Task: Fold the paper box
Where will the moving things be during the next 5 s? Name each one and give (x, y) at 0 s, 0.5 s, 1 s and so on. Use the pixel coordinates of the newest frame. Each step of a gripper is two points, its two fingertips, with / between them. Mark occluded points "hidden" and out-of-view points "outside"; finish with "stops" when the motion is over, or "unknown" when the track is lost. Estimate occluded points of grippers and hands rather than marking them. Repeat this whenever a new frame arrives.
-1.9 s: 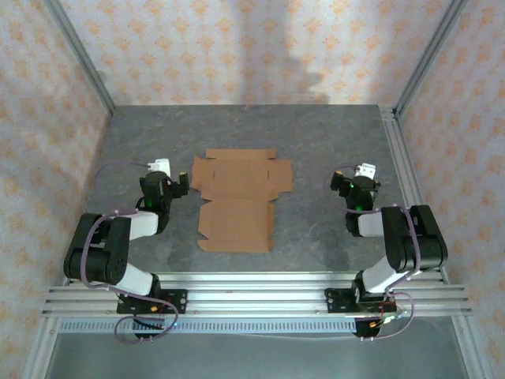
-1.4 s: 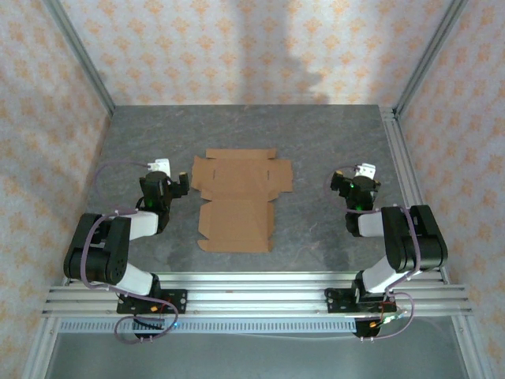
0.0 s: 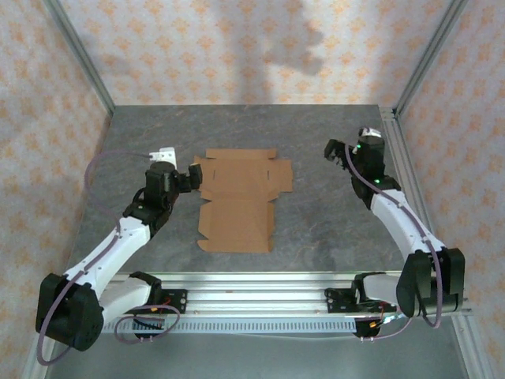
brown cardboard box: (240, 197) (240, 197) (240, 197) (250, 186) (259, 176) (259, 176) (258, 174) (257, 174) (252, 177) (261, 159) (261, 174)
robot's left gripper: (164, 168)/(194, 165) (164, 180)/(193, 175) (164, 181)/(193, 177) (165, 183)/(193, 178) (168, 184)/(196, 178) (223, 186)/(246, 179) (229, 195)/(241, 191) (226, 194)/(239, 191) (222, 193)/(238, 190) (209, 184)/(234, 179) (215, 181)/(238, 178)
robot's right gripper: (333, 145)/(359, 154) (276, 187)/(301, 191) (269, 209)/(276, 211) (270, 202)/(270, 202) (274, 186)/(289, 198) (300, 155)/(319, 165) (299, 142)/(316, 148) (284, 141)/(295, 143) (288, 151)/(290, 151) (304, 155)/(304, 155) (303, 181)/(306, 181)

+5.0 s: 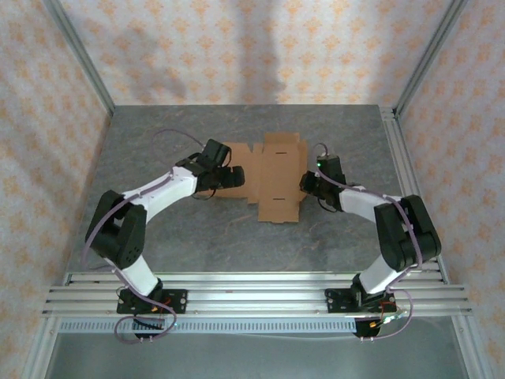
brown cardboard box: (261, 174) (261, 174) (262, 174) (264, 175) (271, 175) (281, 174) (283, 175) (283, 175) (277, 176) stops
robot's left gripper: (215, 181)/(239, 178) (223, 191)/(244, 189) (224, 192)/(243, 188) (226, 193)/(246, 189) (222, 190)/(246, 185) (212, 186)/(236, 178) (212, 186)/(236, 179) (213, 182)/(238, 175) (216, 176)/(241, 170) (228, 176)/(253, 171) (229, 178)/(254, 173)
robot's right gripper: (303, 181)/(306, 182) (306, 164)/(318, 170) (306, 170)/(311, 172) (305, 172)/(308, 174) (313, 174)/(313, 174) (323, 172)/(323, 172) (326, 177)/(326, 176) (324, 170)/(324, 170) (310, 170)/(327, 170) (315, 170)/(326, 174) (318, 175)/(318, 175)

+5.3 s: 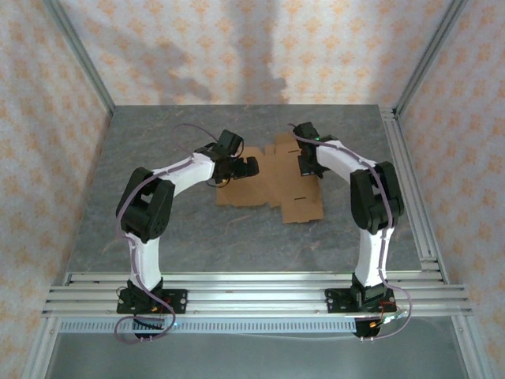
brown cardboard box: (272, 178) (274, 190) (271, 190) (270, 189) (269, 188) (268, 186) (266, 186) (264, 187) (265, 188) (263, 192) (257, 198)
robot's left gripper: (229, 175)/(253, 170) (233, 152)/(255, 150) (247, 150)/(262, 157) (254, 162)/(264, 166) (258, 168)/(267, 173) (258, 173)/(266, 177) (254, 169)/(266, 174) (237, 160)/(253, 162) (224, 175)/(243, 173) (207, 163)/(231, 157) (206, 163)/(230, 157)
robot's right gripper: (317, 168)/(317, 168) (316, 177)/(316, 177) (312, 176)/(312, 176) (310, 175)/(310, 175) (309, 173)/(310, 173) (309, 173)/(309, 173) (309, 173)/(309, 173) (306, 176)/(307, 176) (307, 171)/(308, 171) (301, 165)/(301, 165) (286, 172)/(294, 166)

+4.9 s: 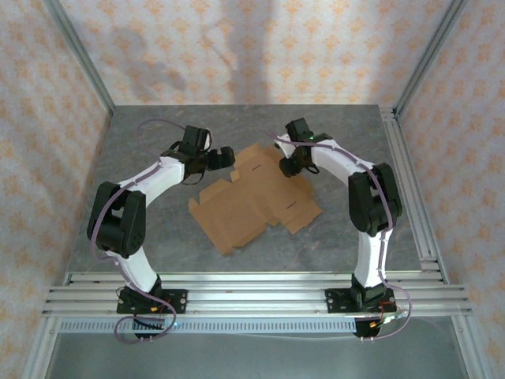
brown cardboard box: (257, 198) (257, 198) (258, 197) (257, 197) (257, 195) (263, 189) (268, 183) (268, 186) stops
robot's left gripper: (206, 163)/(230, 157) (206, 163)/(230, 158) (206, 164)/(230, 159) (206, 165)/(230, 159) (206, 165)/(230, 160) (200, 163)/(224, 157) (186, 157)/(210, 148) (177, 157)/(200, 146) (188, 152)/(209, 141) (220, 123)/(243, 119) (233, 143)/(251, 140)
robot's right gripper: (286, 170)/(293, 165) (298, 178)/(309, 173) (292, 177)/(298, 174) (292, 176)/(295, 175) (292, 176)/(293, 175) (296, 172)/(296, 172) (302, 154)/(303, 154) (291, 150)/(291, 150) (288, 146)/(288, 145) (288, 150)/(288, 150) (284, 151)/(284, 151)

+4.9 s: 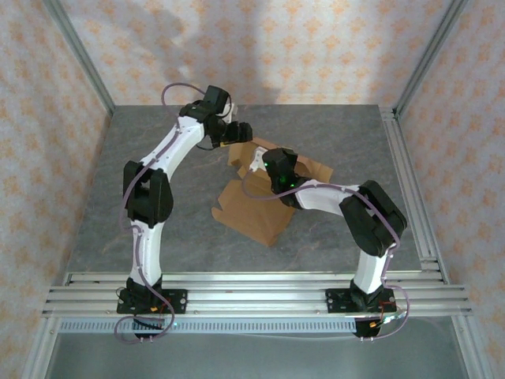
robot's left gripper: (230, 142)/(249, 138) (240, 142)/(254, 140) (235, 142)/(254, 142) (243, 142)/(257, 142) (249, 145)/(257, 144) (249, 147)/(258, 146) (245, 149)/(258, 147) (216, 135)/(241, 133) (184, 133)/(207, 126) (191, 146)/(213, 141) (206, 137)/(228, 140)
robot's right gripper: (286, 151)/(286, 150) (284, 151)/(284, 151) (283, 152)/(283, 152) (283, 152)/(283, 152) (283, 152)/(283, 152) (283, 153)/(283, 153) (283, 154)/(283, 153) (279, 151)/(279, 151) stops

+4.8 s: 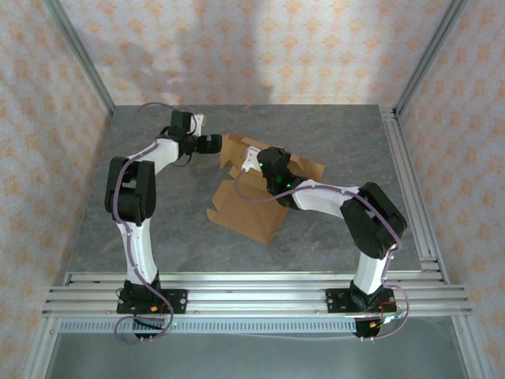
brown cardboard box: (263, 186) (263, 188) (264, 186) (265, 189) (265, 192) (264, 193) (264, 194) (265, 195) (264, 196) stops
robot's left gripper: (198, 144)/(220, 143) (210, 139)/(230, 144) (210, 146)/(227, 152) (211, 153)/(226, 158) (218, 158)/(229, 165) (224, 162)/(232, 168) (229, 165)/(235, 171) (231, 166)/(236, 171) (231, 168)/(237, 172) (233, 169)/(237, 174) (232, 169)/(239, 177)

